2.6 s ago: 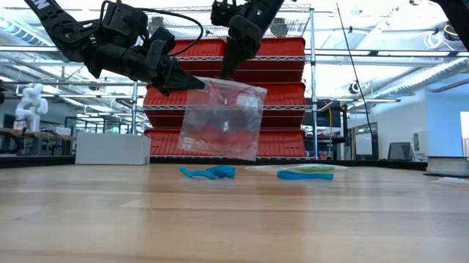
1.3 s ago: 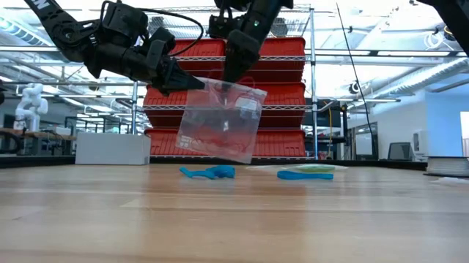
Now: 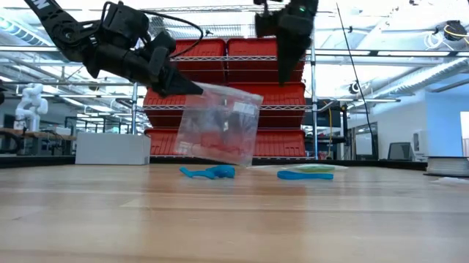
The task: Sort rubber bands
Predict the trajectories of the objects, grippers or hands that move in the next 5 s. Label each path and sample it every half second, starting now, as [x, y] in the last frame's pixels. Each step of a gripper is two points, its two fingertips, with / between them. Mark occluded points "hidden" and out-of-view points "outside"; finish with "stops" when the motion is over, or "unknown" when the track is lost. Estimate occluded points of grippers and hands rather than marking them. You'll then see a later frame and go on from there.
clear zip bag with red rubber bands: [219, 123] [214, 131] [210, 137] [205, 149] [200, 161] [198, 166] [198, 166] [197, 166] [196, 165] stops
red rubber band: [218, 143] [212, 151] [208, 156] [200, 160] [192, 164] [189, 165] [189, 165] [188, 165] [186, 164] stops
robot's left gripper: [203, 91]/[203, 91] [200, 97]/[200, 97] [196, 106]/[195, 106] [193, 112]/[193, 112] [179, 161]/[178, 162] [173, 167]/[172, 167] [191, 135]/[191, 135] [165, 161]/[165, 161] [169, 161]/[168, 160] [187, 145]/[187, 144] [185, 146]/[185, 146]
robot's right gripper: [279, 81]/[279, 83] [286, 99]/[286, 99] [268, 113]/[269, 114] [266, 124]/[270, 128] [253, 169]/[254, 169] [240, 144]/[240, 144] [245, 142]/[245, 142] [243, 170]/[243, 170] [235, 151]/[235, 151] [222, 149]/[229, 153] [213, 160]/[221, 166]

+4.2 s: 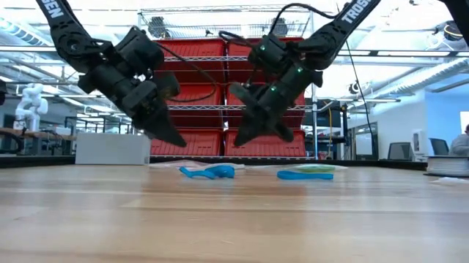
clear zip bag with red rubber bands: [196, 165] [196, 165] [191, 163] [211, 135] [223, 118] [223, 119] [225, 120] [225, 120] [229, 118] stops
red rubber band: [186, 164] [186, 164] [180, 164] [197, 144] [207, 134] [207, 135] [210, 137] [210, 137] [213, 137] [215, 137] [216, 138]
robot's left gripper: [183, 148]/[183, 148] [186, 146]/[186, 146] [187, 143]/[187, 143] [194, 108]/[194, 107] [203, 81]/[201, 77] [218, 86]/[217, 79] [207, 87]/[206, 81] [214, 79]/[213, 72] [218, 77]/[217, 75] stops
robot's right gripper: [234, 143]/[234, 143] [218, 156]/[229, 163] [218, 160]/[219, 160] [235, 122]/[235, 122] [248, 91]/[248, 91] [248, 91]/[248, 91] [249, 93]/[249, 93] [249, 92]/[249, 92] [249, 92]/[249, 92] [256, 78]/[256, 79] [236, 48]/[238, 53]

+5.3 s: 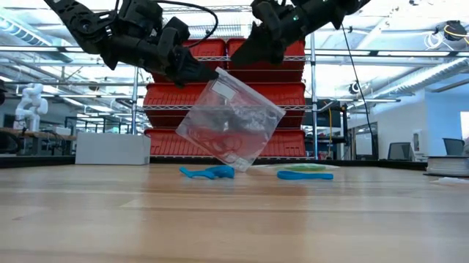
clear zip bag with red rubber bands: [231, 121] [231, 121] [230, 121] [231, 121] [230, 121] [229, 122] [229, 122] [228, 123] [228, 132] [189, 152] [172, 166]
red rubber band: [217, 139] [217, 139] [216, 140] [218, 140] [216, 140] [215, 141] [214, 143] [213, 144] [213, 150] [177, 159] [164, 166]
robot's left gripper: [217, 76]/[217, 76] [218, 76]/[218, 76] [218, 76]/[218, 76] [218, 77]/[218, 77] [217, 75]/[217, 75] [218, 75]/[218, 75] [218, 77]/[218, 77] [217, 79]/[217, 79] [212, 93]/[212, 93] [181, 128]/[181, 128] [173, 130]/[177, 133]
robot's right gripper: [231, 58]/[234, 62] [224, 69]/[226, 73] [225, 72]/[225, 72] [231, 74]/[231, 74] [223, 65]/[225, 71] [222, 70]/[222, 71] [233, 82]/[233, 83] [262, 107]/[262, 107] [273, 116]/[273, 117] [272, 115]/[275, 117] [308, 124]/[310, 126]

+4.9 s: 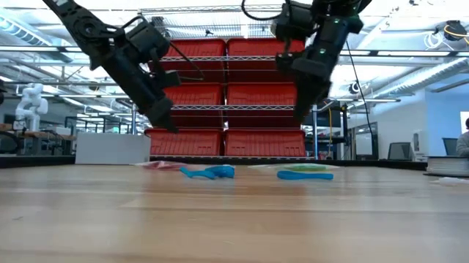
empty clear zip bag: [454, 180] [454, 180] [454, 180] [451, 172] [355, 129] [271, 107] [265, 105] [266, 105] [273, 111] [274, 114] [274, 115]
robot's left gripper: [174, 129]/[176, 132] [179, 126]/[182, 126] [184, 120]/[185, 120] [192, 110]/[194, 110] [211, 66]/[204, 59] [226, 59]/[220, 59] [238, 52]/[231, 55] [234, 50]/[233, 50] [235, 63]/[235, 63] stops
robot's right gripper: [291, 120]/[293, 122] [408, 143]/[409, 146] outside outside [329, 91]/[329, 91] [266, 65]/[266, 65] [263, 61]/[263, 61] [263, 61]/[263, 61] [262, 46]/[263, 53] [246, 57]/[248, 63] [241, 67]/[242, 68]

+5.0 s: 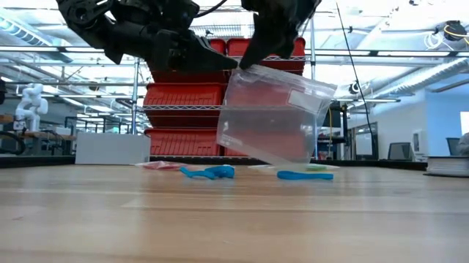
empty clear zip bag: [274, 115] [300, 120] [294, 120] [292, 120] [291, 122] [289, 122] [286, 122] [283, 122] [277, 123] [276, 123] [272, 123]
robot's left gripper: [236, 66]/[236, 66] [234, 75]/[234, 75] [245, 76]/[242, 73] [253, 74]/[252, 72] [253, 75]/[253, 75] [252, 78]/[252, 78] [250, 83]/[250, 83] [246, 80]/[246, 80] stops
robot's right gripper: [241, 67]/[242, 68] [267, 80]/[268, 81] [256, 72]/[256, 73] [256, 72]/[256, 73] [264, 77]/[264, 78] [281, 85]/[281, 86] [290, 76]/[290, 76] [323, 86]/[323, 86] [329, 75]/[330, 78] [283, 65]/[283, 65] [279, 82]/[279, 82]

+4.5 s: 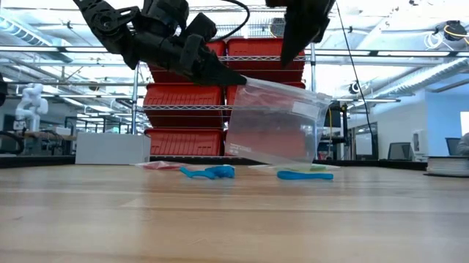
empty clear zip bag: [276, 123] [272, 123] [269, 123] [268, 123] [268, 125] [270, 126] [272, 124] [267, 125] [256, 125] [256, 126] [262, 126]
robot's right gripper: [283, 65]/[283, 65] [279, 82]/[279, 82] [278, 86]/[278, 86] [279, 92]/[279, 92] [278, 92]/[278, 92] [275, 90]/[275, 90] [272, 102]/[272, 102] [258, 97]/[261, 99] [255, 121]/[255, 121] [249, 124]/[254, 125] [259, 96]/[267, 100]

